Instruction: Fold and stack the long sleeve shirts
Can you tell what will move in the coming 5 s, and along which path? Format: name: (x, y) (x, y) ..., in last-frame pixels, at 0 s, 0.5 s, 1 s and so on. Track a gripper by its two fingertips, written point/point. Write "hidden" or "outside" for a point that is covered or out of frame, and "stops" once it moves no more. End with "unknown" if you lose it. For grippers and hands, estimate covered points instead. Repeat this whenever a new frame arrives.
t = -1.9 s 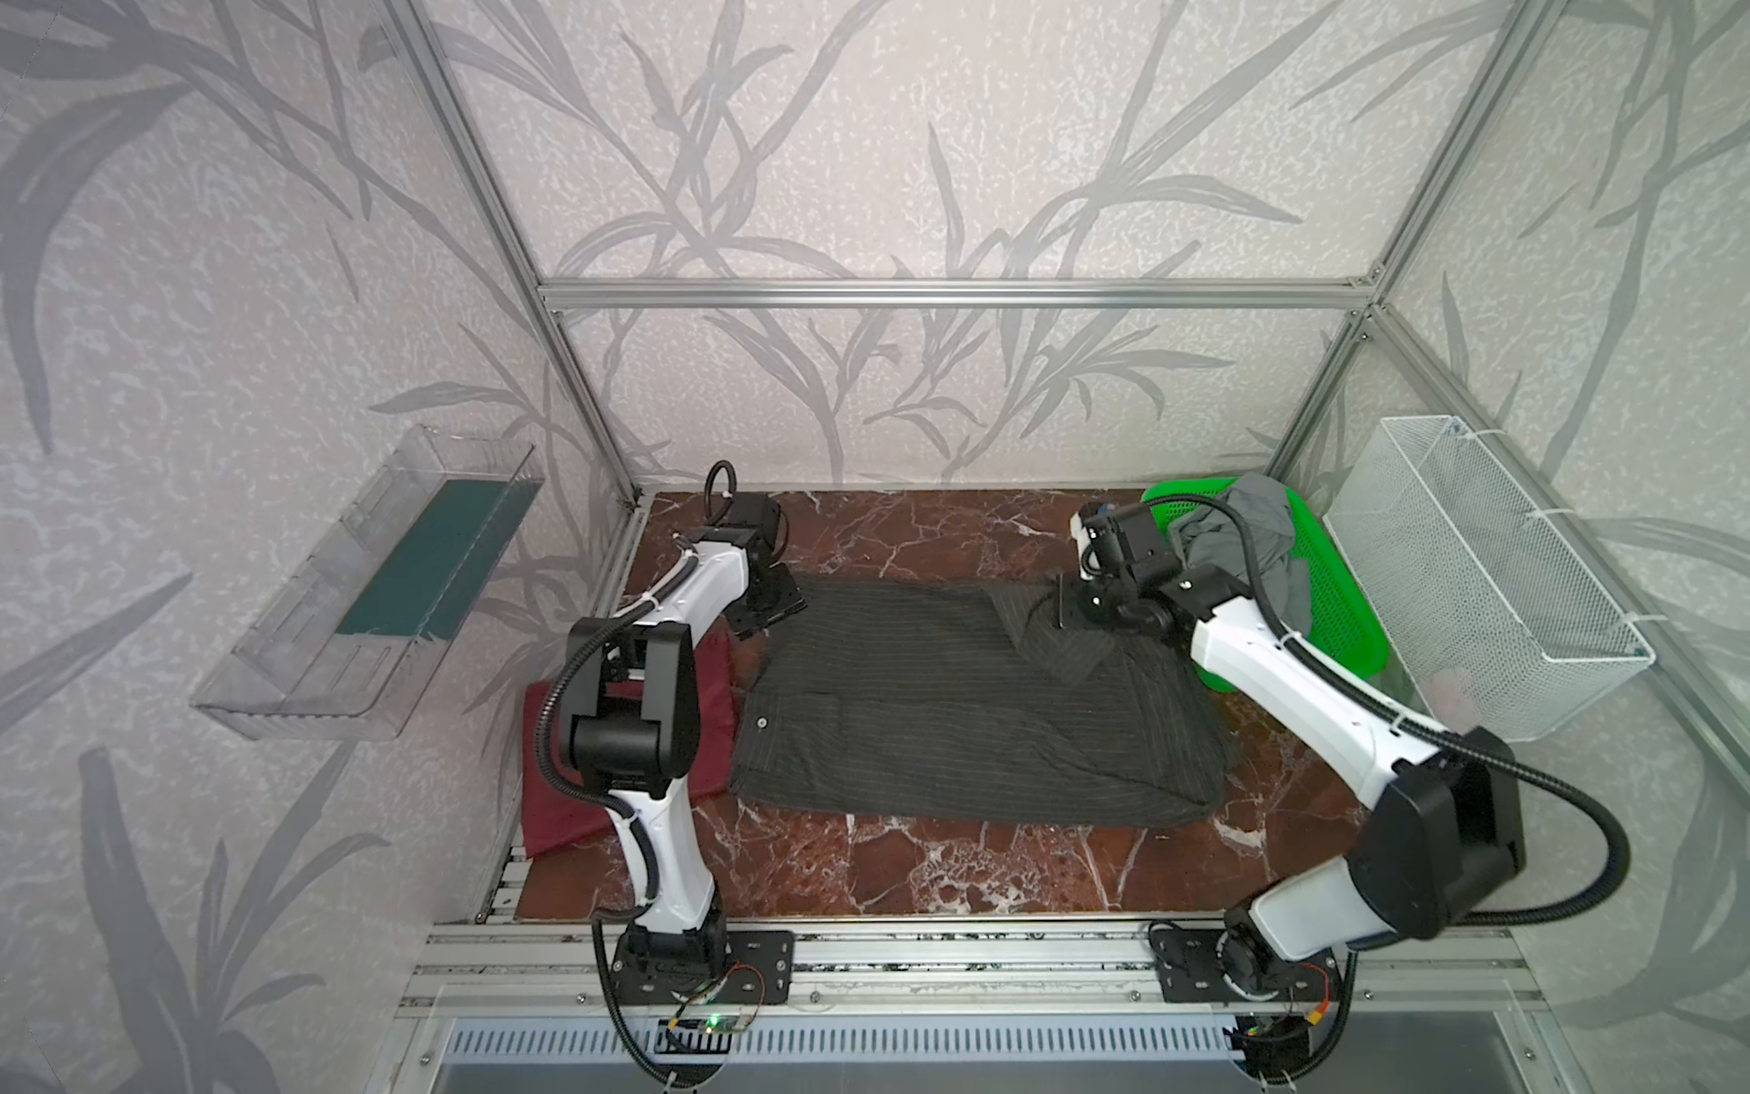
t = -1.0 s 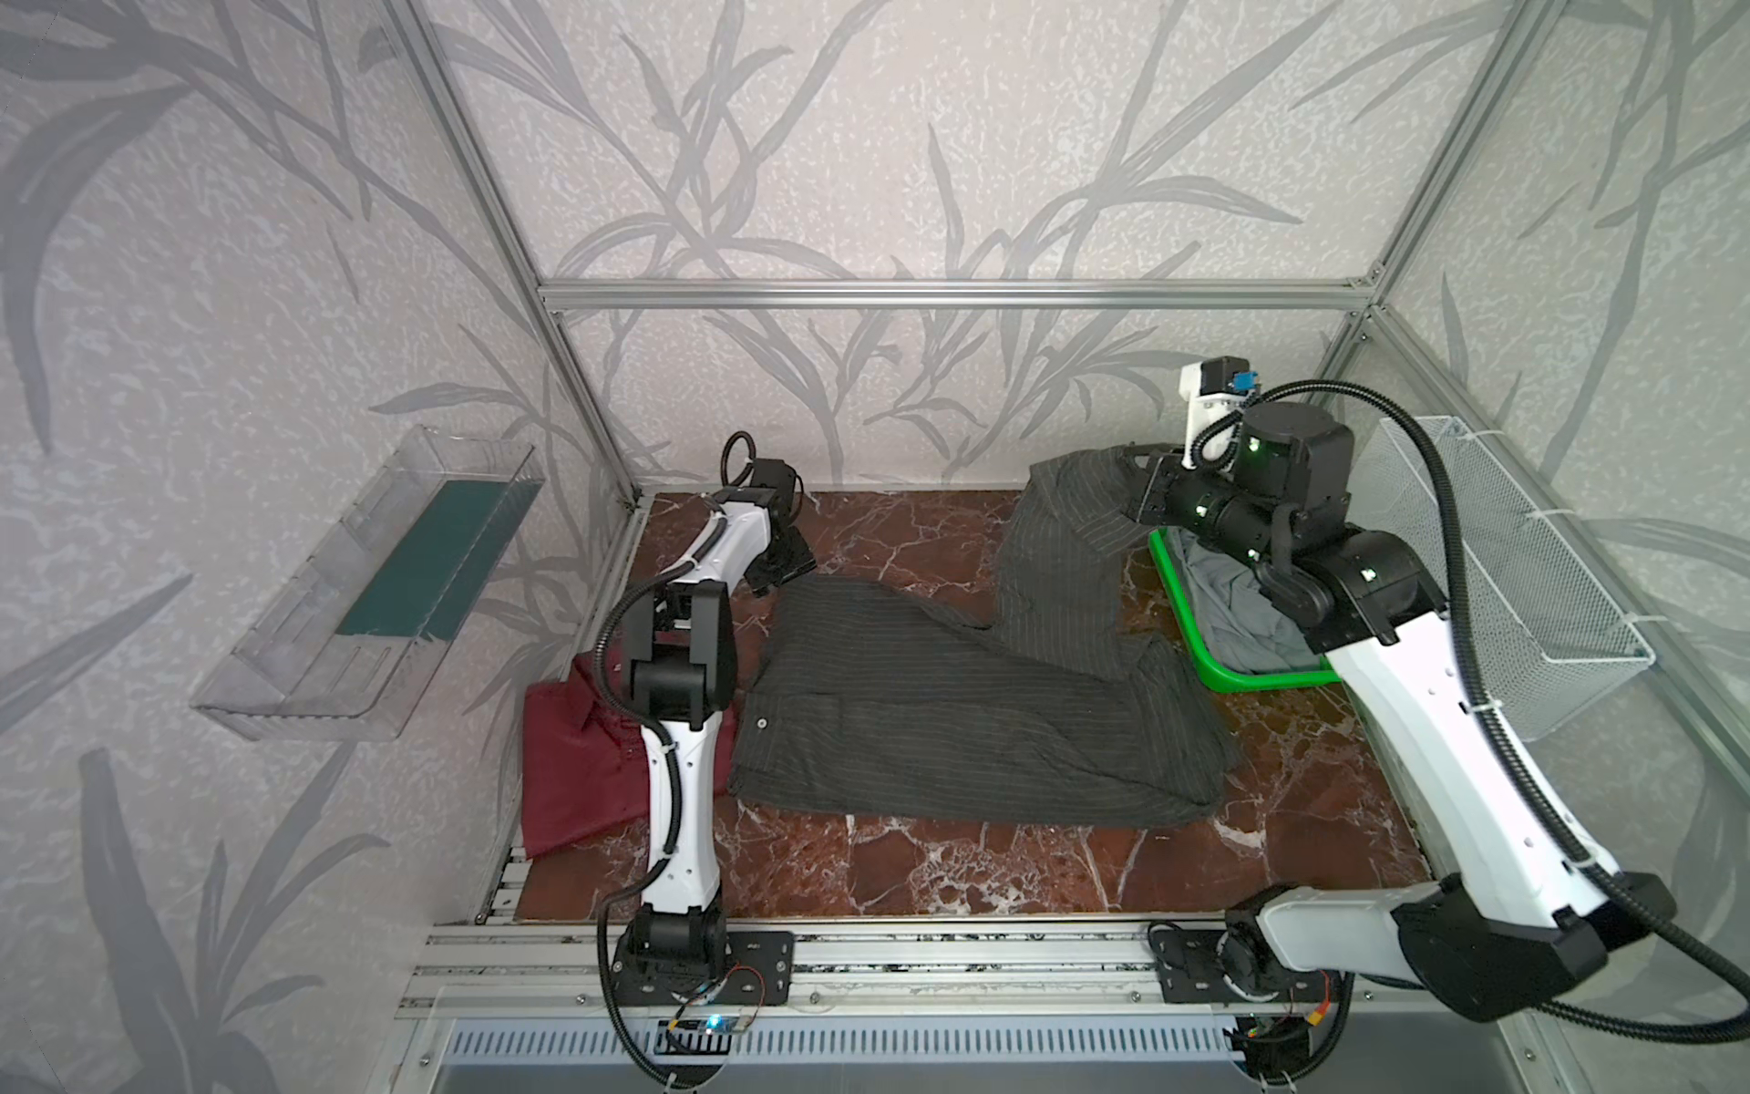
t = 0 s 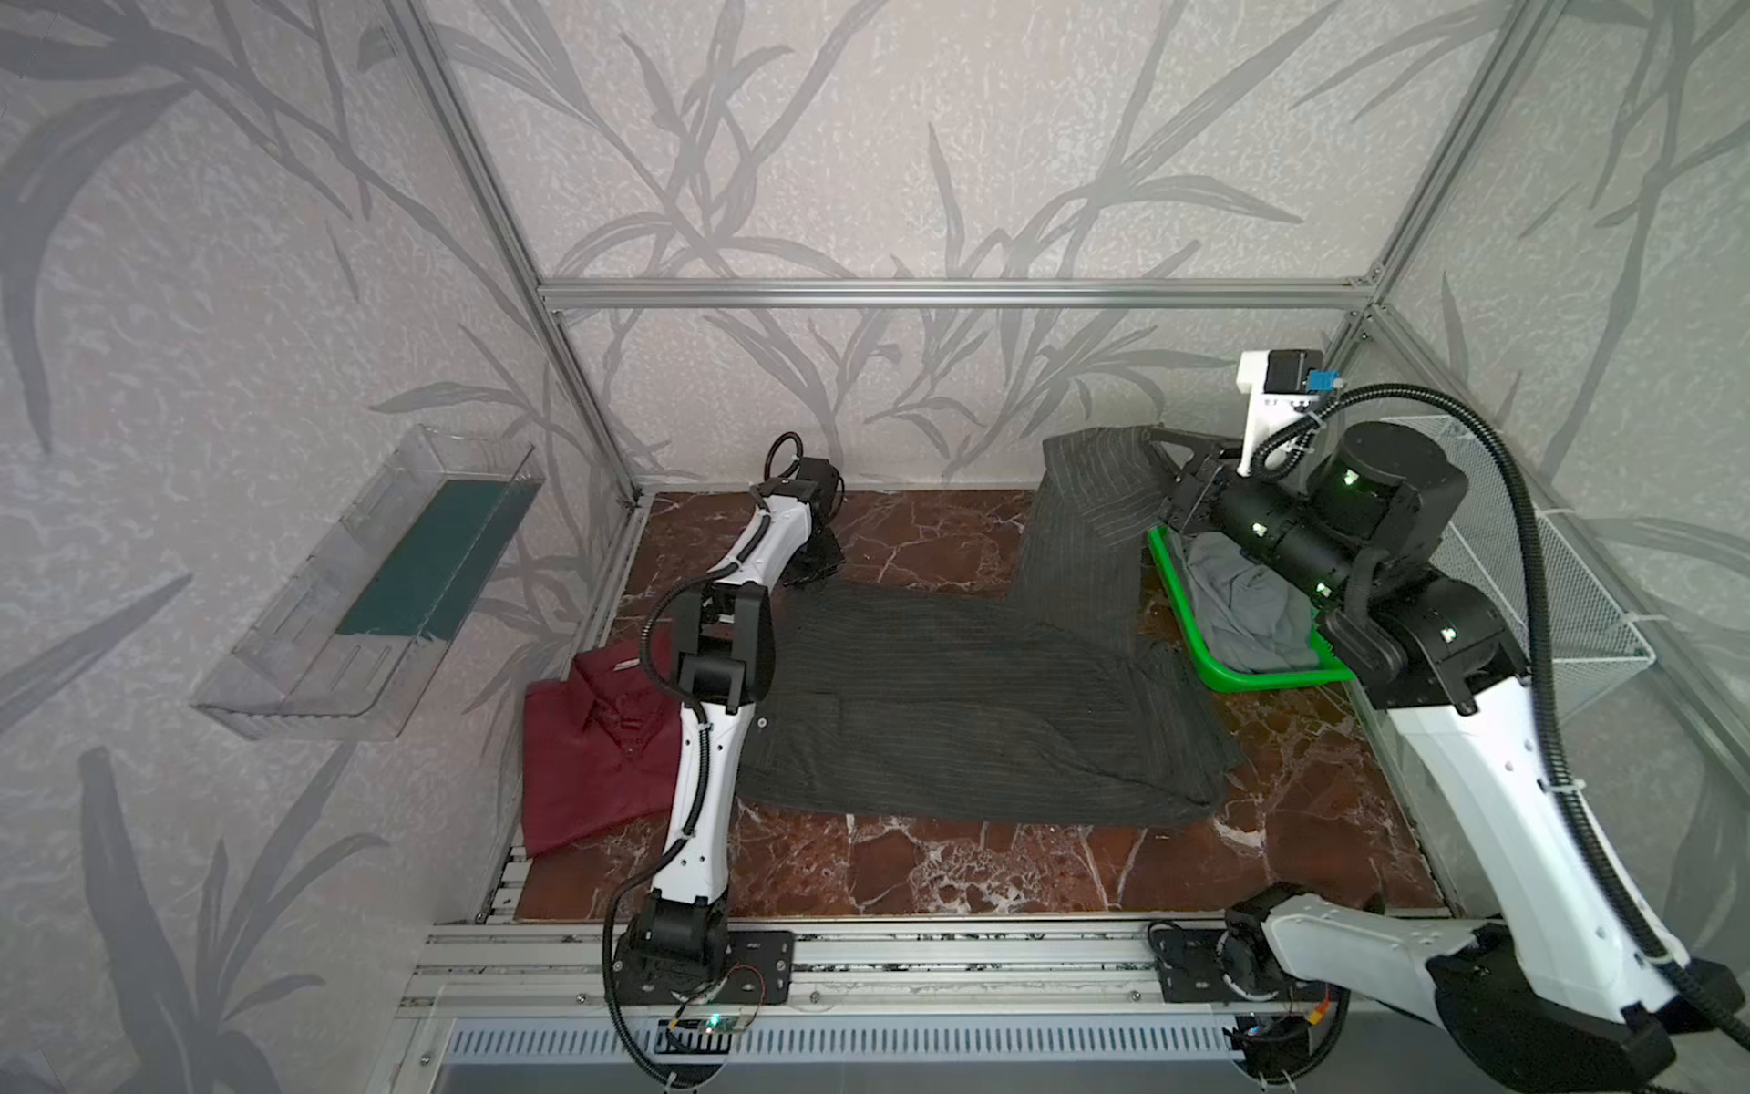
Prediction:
dark grey pinstriped shirt: (993, 676) (993, 676) (991, 689) (990, 703) (988, 713) stops
left gripper: (839, 563)/(826, 577) (837, 558)/(823, 572) (828, 585)/(815, 598) (818, 613)/(807, 624) (808, 653)/(797, 664) (792, 684)/(781, 695) (795, 671)/(784, 682) (795, 648)/(784, 659) (797, 715)/(784, 726) (787, 724)/(774, 735) (792, 682)/(778, 693)
right gripper: (1154, 432)/(1154, 443) (1154, 446)/(1154, 457) (1174, 508)/(1174, 519) (1195, 571)/(1195, 582) (1208, 622)/(1208, 633) (1215, 651)/(1215, 662) (1217, 662)/(1217, 673) (1217, 665)/(1217, 676) (1230, 658)/(1230, 669) (1238, 654)/(1238, 665) (1224, 672)/(1224, 683)

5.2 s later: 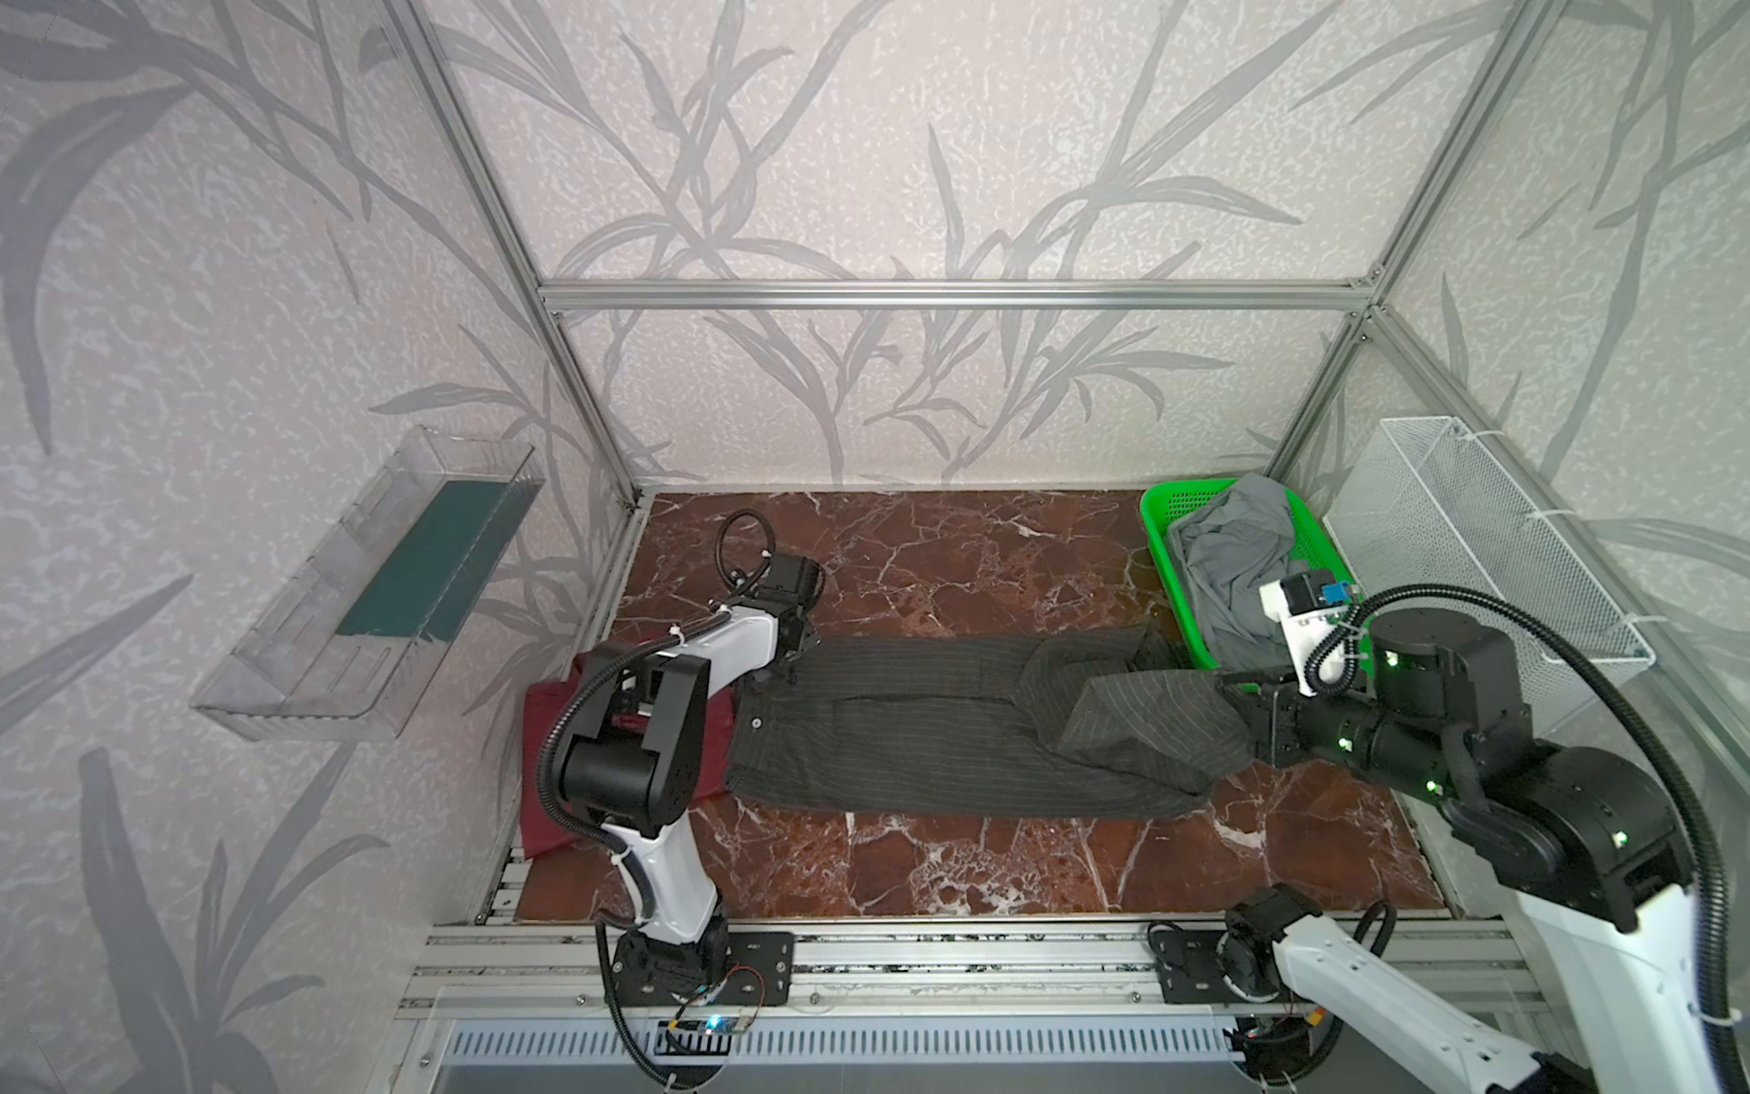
left gripper: (796, 662)/(782, 673) (787, 654)/(774, 665) (760, 681)/(747, 692) (741, 692)/(727, 703) (741, 692)/(727, 703) (738, 698)/(725, 709) (736, 704)/(722, 715) (736, 699)/(722, 710) (729, 650)/(702, 687) (690, 647)/(663, 691) (684, 654)/(657, 697)
right gripper: (1217, 681)/(1217, 692) (1211, 681)/(1211, 692) (1209, 678)/(1209, 689) (1187, 676)/(1187, 686) (1143, 692)/(1143, 703) (1119, 697)/(1121, 708) (1096, 702)/(1098, 713) (1063, 668)/(1065, 679) (944, 662)/(951, 673) (838, 676)/(846, 684) (785, 680)/(794, 688)

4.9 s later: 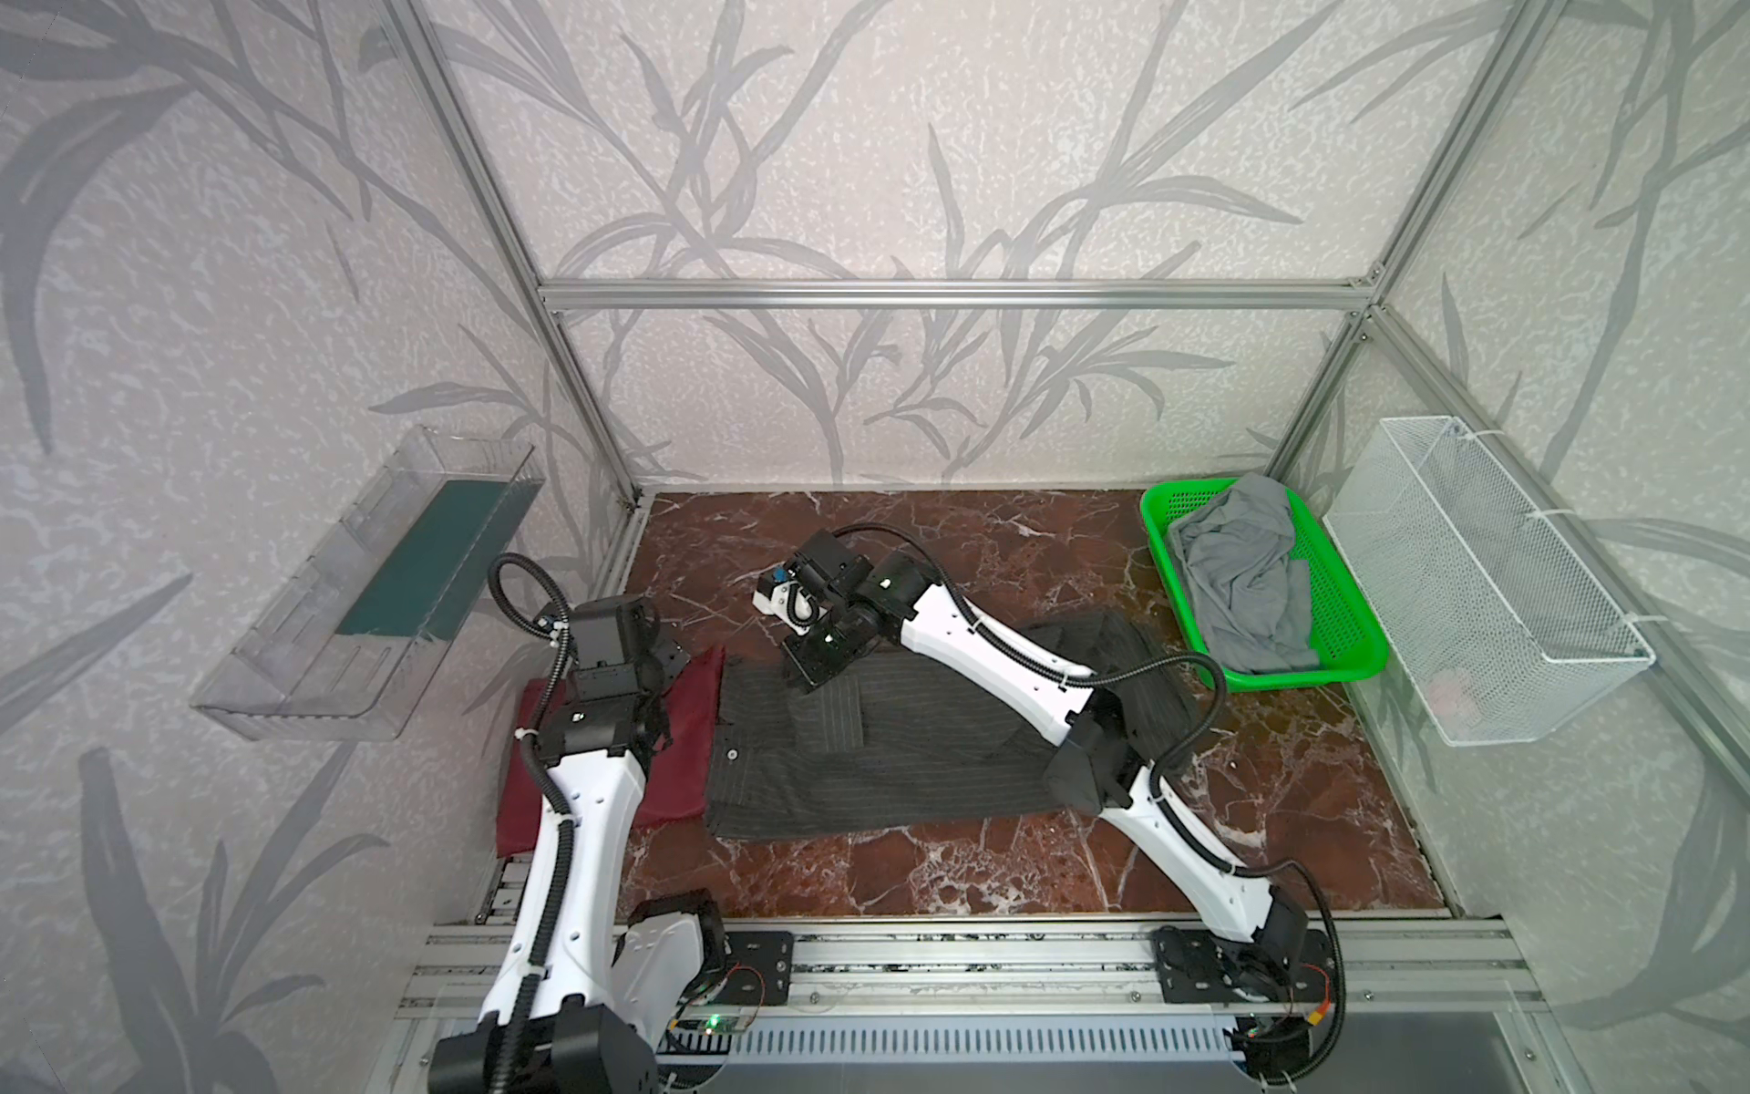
right gripper: (787, 676)/(796, 684) (776, 697)/(787, 706) (831, 637)/(839, 656) (860, 684)/(871, 701) (878, 695)/(889, 711) (847, 699)/(857, 713) (834, 700)/(845, 714) (839, 692)/(848, 703) (818, 686)/(826, 697) (775, 694)/(783, 706) (771, 686)/(779, 700)

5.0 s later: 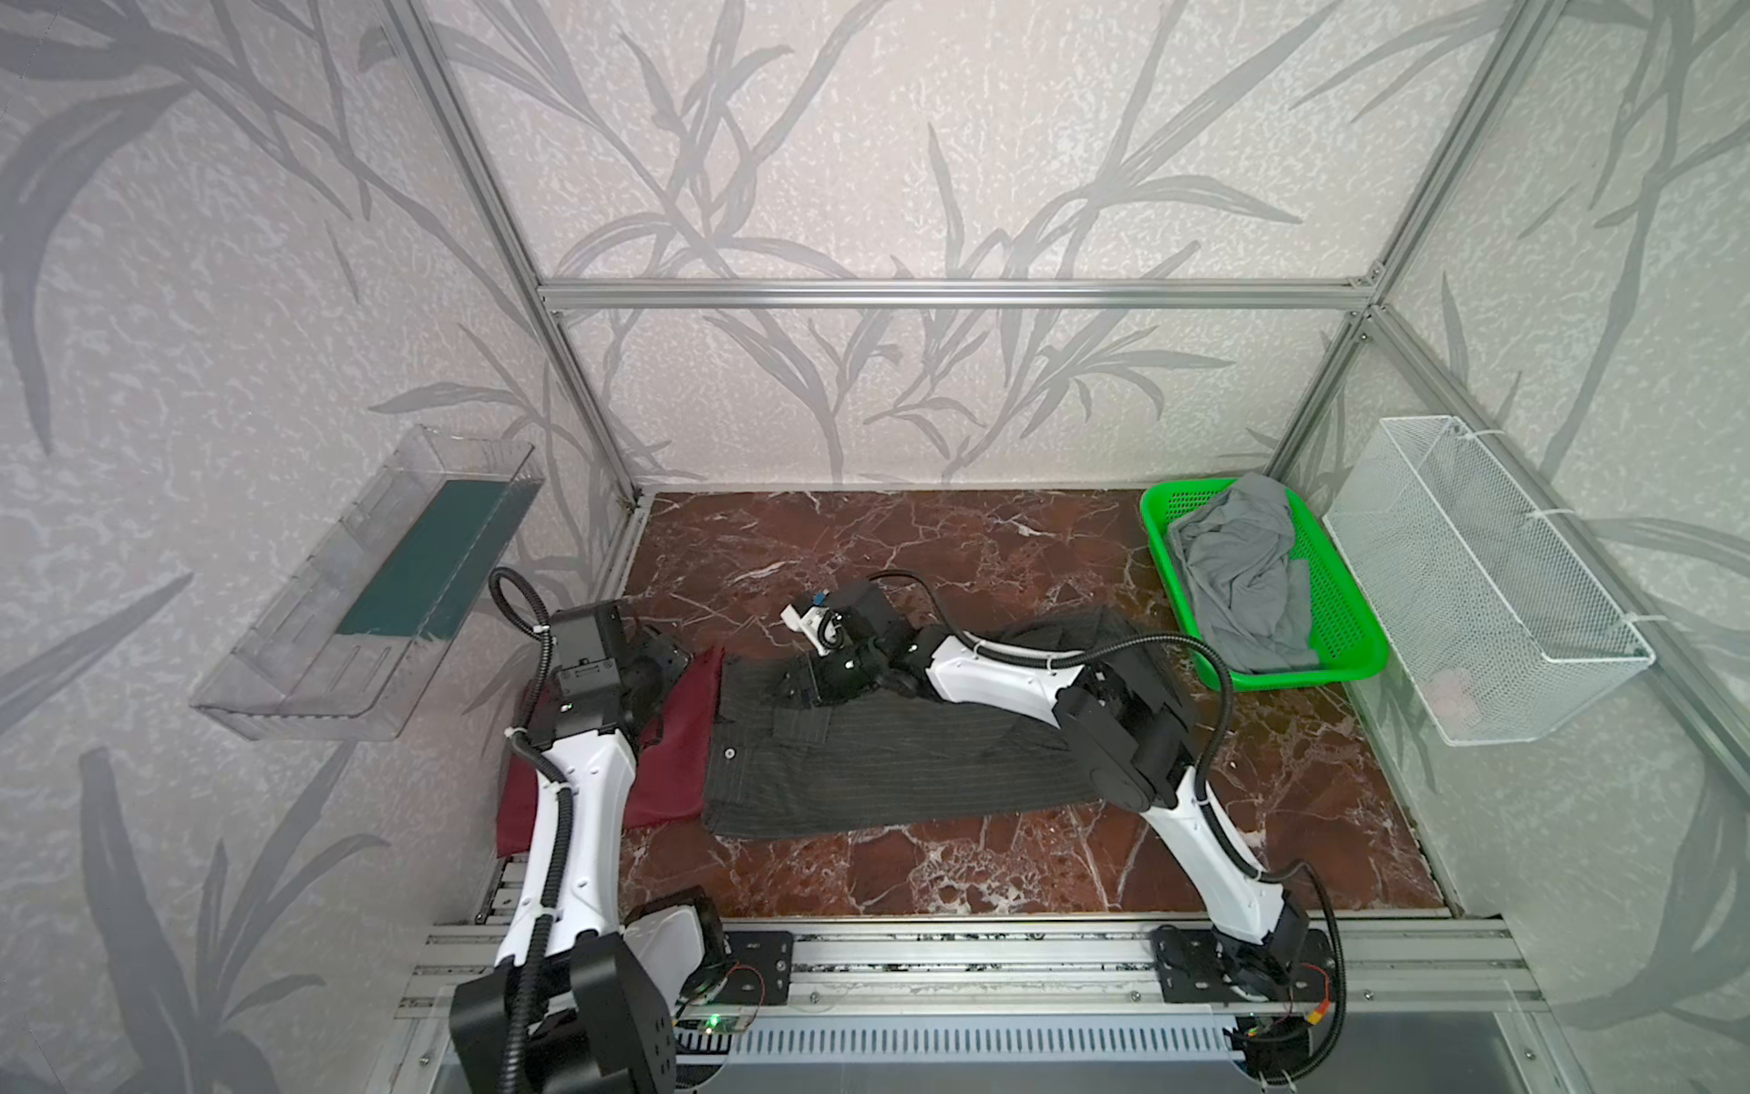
left gripper: (689, 659)/(659, 700) (686, 659)/(656, 700) (686, 659)/(656, 700) (686, 659)/(656, 700) (714, 657)/(685, 696) (741, 654)/(713, 693) (777, 678)/(750, 714) (787, 693)/(757, 728) (792, 695)/(760, 730) (803, 701)/(775, 735) (821, 738)/(802, 764)
right gripper: (771, 686)/(779, 700) (828, 662)/(839, 681) (809, 689)/(820, 703) (755, 678)/(766, 695) (859, 639)/(875, 657) (963, 599)/(984, 620) (1026, 639)/(1046, 663) (1058, 644)/(1077, 671) (1065, 667)/(1086, 691) (1053, 677)/(1070, 688) (1012, 618)/(1029, 629)

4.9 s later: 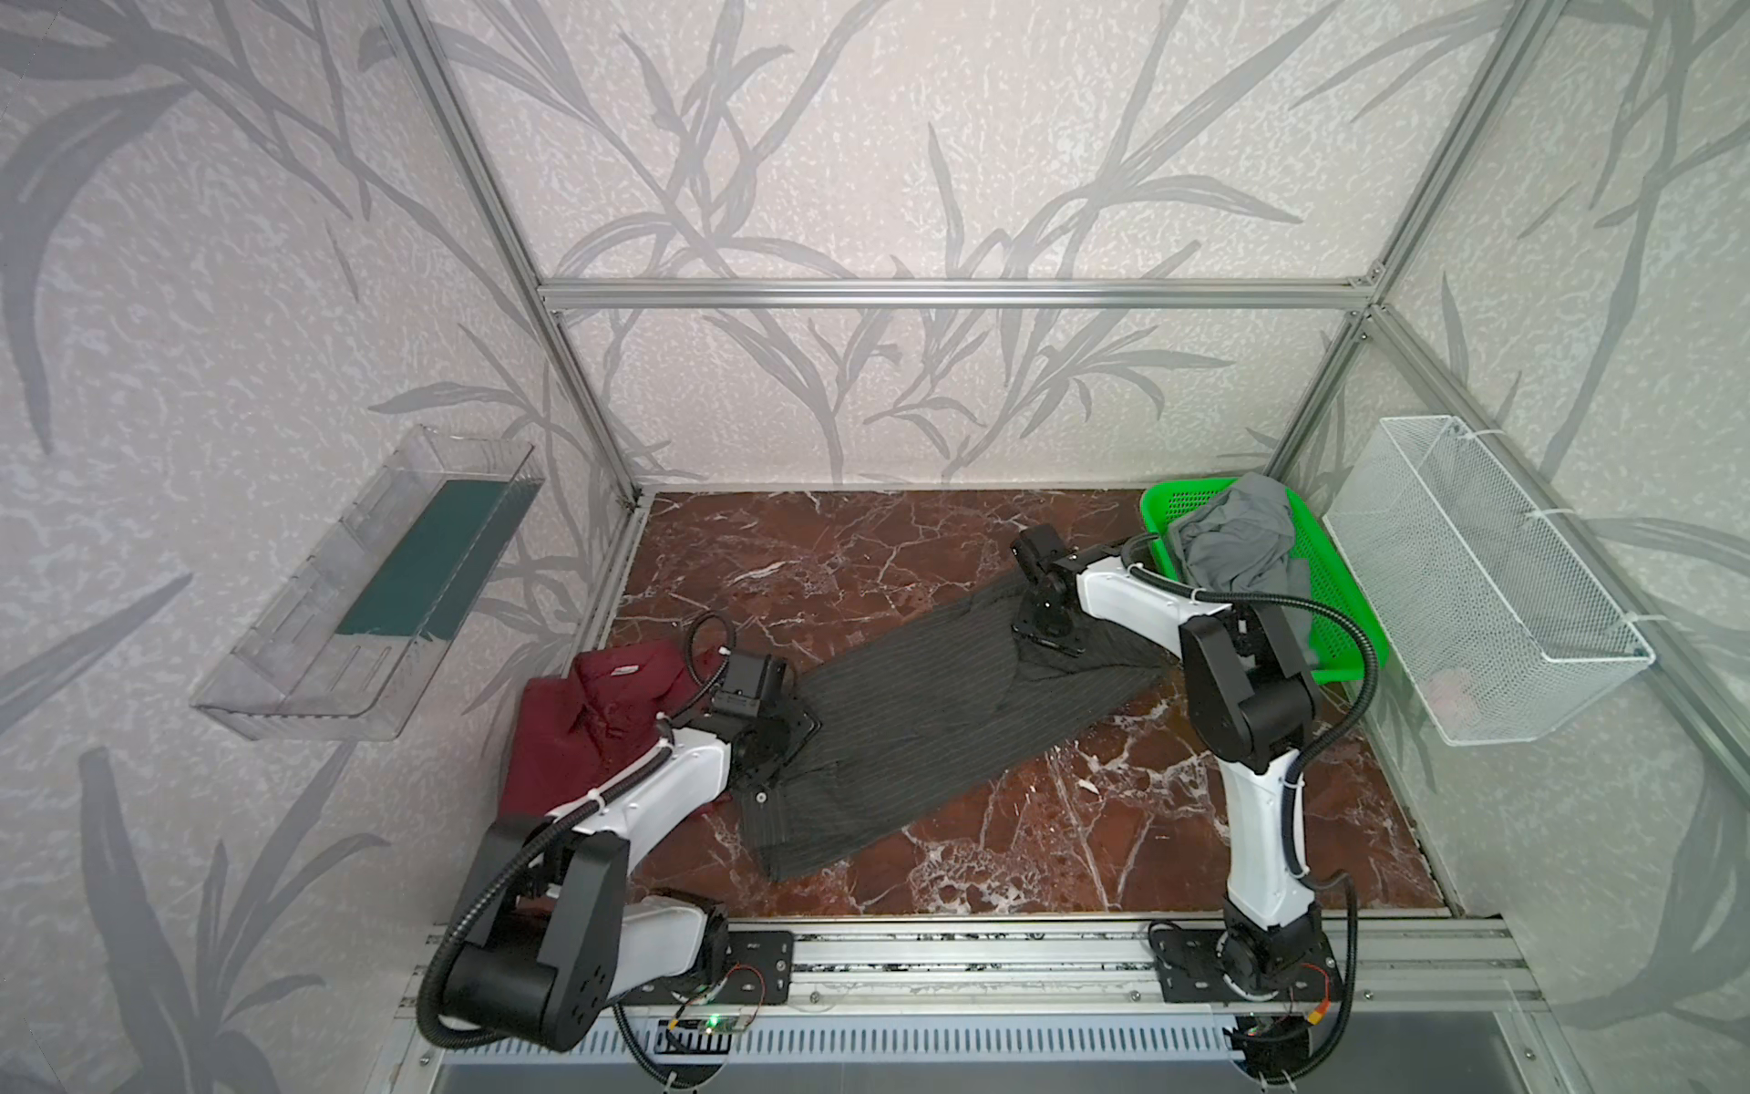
left gripper: (812, 728)/(793, 752) (859, 782)/(837, 810) (867, 728)/(839, 760) (831, 758)/(809, 785) (868, 777)/(846, 804) (905, 796)/(883, 823) (894, 800)/(874, 831) (867, 840)/(848, 867) (875, 842)/(853, 872) (873, 854)/(855, 875) (867, 856)/(856, 870)
right gripper: (1023, 626)/(1039, 637) (971, 583)/(987, 593) (974, 574)/(995, 588) (930, 719)/(949, 733) (950, 674)/(969, 688) (971, 629)/(990, 643) (998, 695)/(1010, 714) (1034, 804)/(1034, 831) (1017, 829)/(1009, 856) (997, 836)/(993, 851) (998, 841)/(995, 852)

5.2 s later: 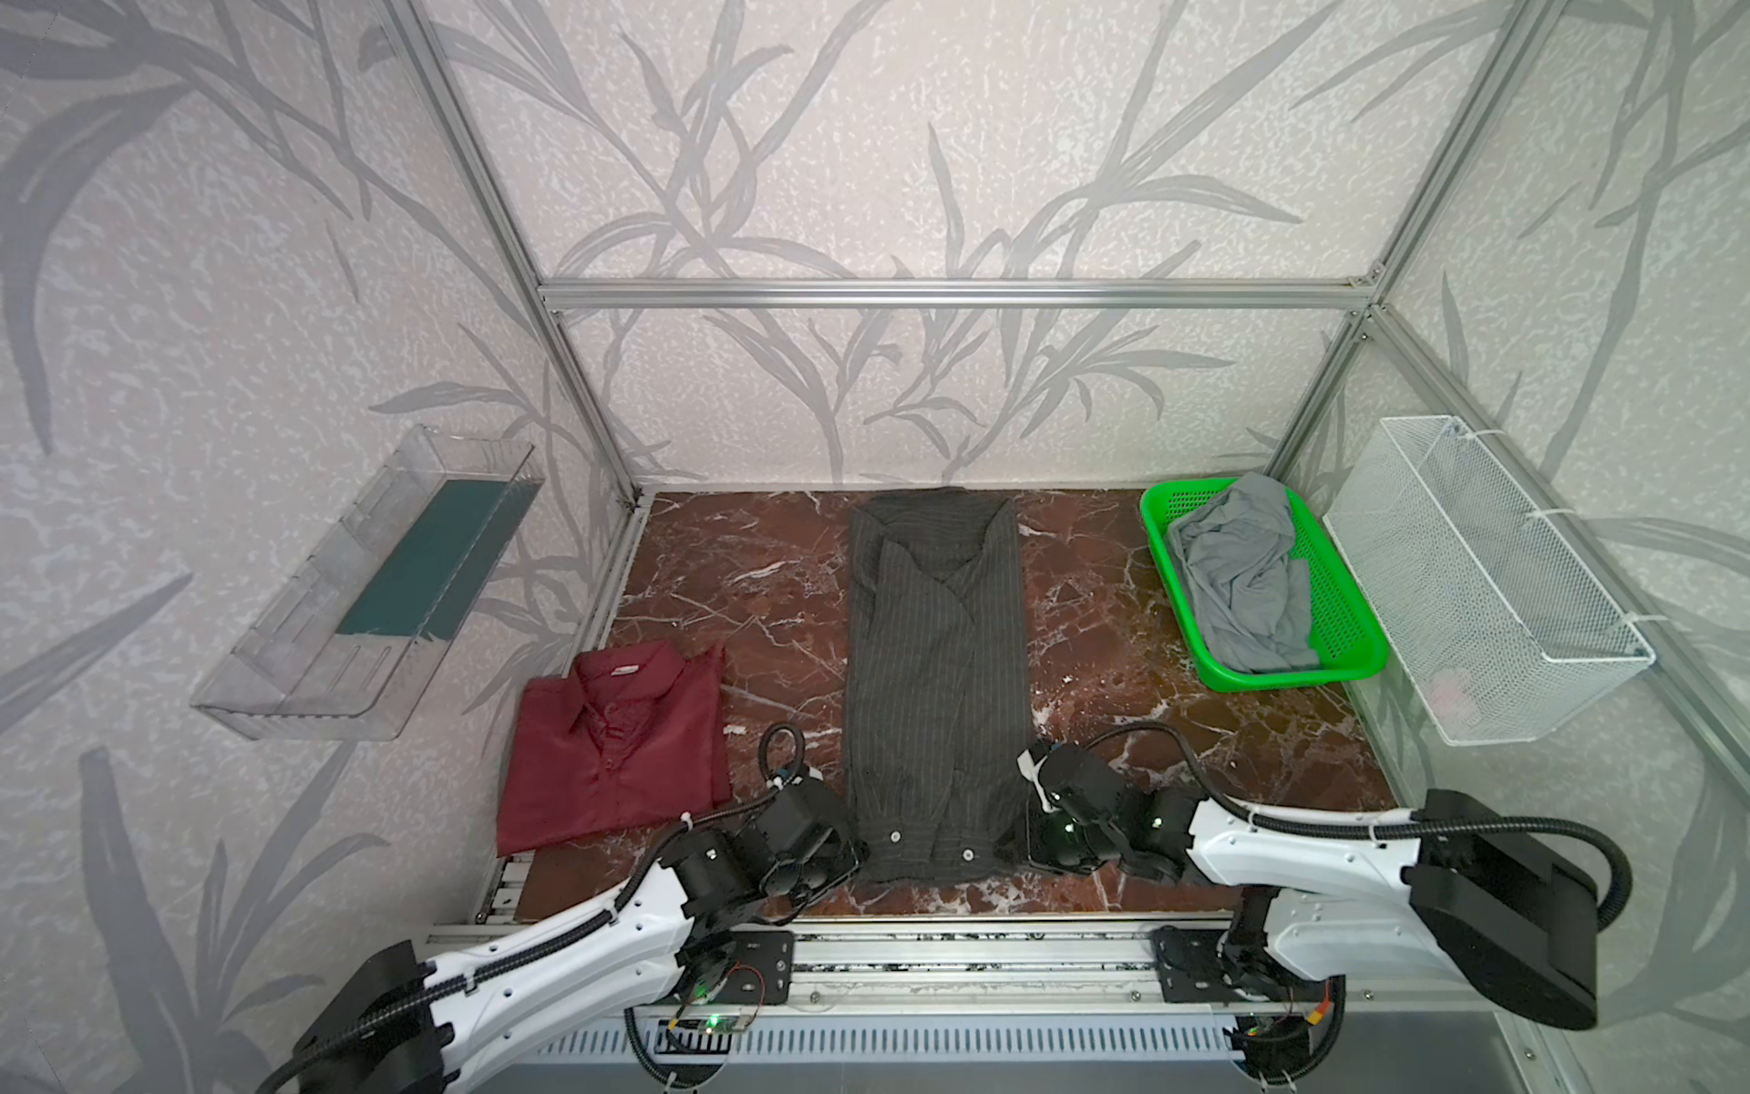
dark grey pinstriped shirt: (935, 692) (938, 676) (938, 635) (936, 615) (935, 605) stops
left gripper: (864, 856)/(856, 867) (875, 807)/(867, 818) (882, 713)/(874, 724) (883, 655)/(875, 666) (879, 624)/(871, 635) (879, 606)/(870, 617) (881, 586)/(870, 601) (880, 564)/(860, 589) (867, 585)/(842, 613) (874, 597)/(850, 619) (872, 580)/(848, 599)
right gripper: (1001, 842)/(998, 853) (995, 810)/(995, 820) (984, 737)/(984, 748) (977, 674)/(979, 685) (968, 642)/(971, 653) (969, 624)/(972, 635) (977, 609)/(981, 622) (989, 579)/(999, 599) (995, 555)/(1012, 577) (987, 603)/(1004, 622) (965, 632)/(984, 648)

